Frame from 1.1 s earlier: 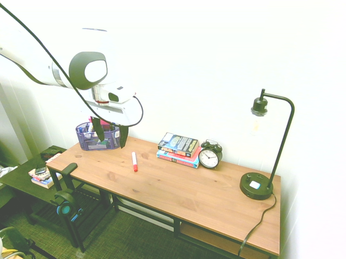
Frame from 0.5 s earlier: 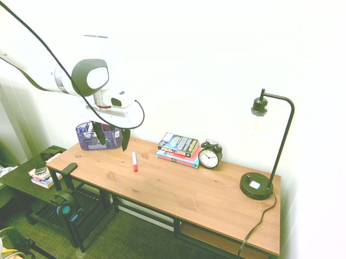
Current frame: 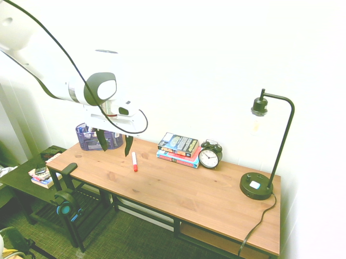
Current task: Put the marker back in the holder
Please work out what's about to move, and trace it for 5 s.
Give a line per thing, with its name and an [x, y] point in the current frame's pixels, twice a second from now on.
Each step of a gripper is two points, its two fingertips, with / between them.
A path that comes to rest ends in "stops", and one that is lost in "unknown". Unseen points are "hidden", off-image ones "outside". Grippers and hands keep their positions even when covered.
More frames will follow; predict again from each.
white marker with red cap: [135, 161] [135, 161] [135, 161] [135, 161] [135, 161] [134, 162] [134, 161] [127, 149] [99, 119] [60, 106] [63, 114]
gripper: [127, 153]/[107, 148] [123, 168]/[103, 163] [131, 170]/[112, 168] [142, 165]/[124, 165] [145, 167]/[127, 167] [142, 167]/[129, 167] [137, 166]/[132, 166] [130, 154]/[128, 154] [97, 122]/[95, 122] [55, 106]/[54, 105] [57, 123]/[56, 122]

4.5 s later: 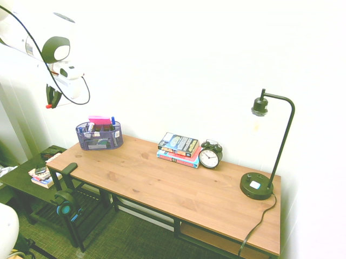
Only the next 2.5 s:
white marker with red cap: [58, 105] [64, 114] [69, 123] [73, 123] [76, 123] [78, 123]
gripper: [54, 106]/[53, 106] [56, 122]/[56, 121] [64, 122]/[64, 121] [62, 125]/[62, 124] [74, 122]/[74, 121] [76, 120]/[76, 118]

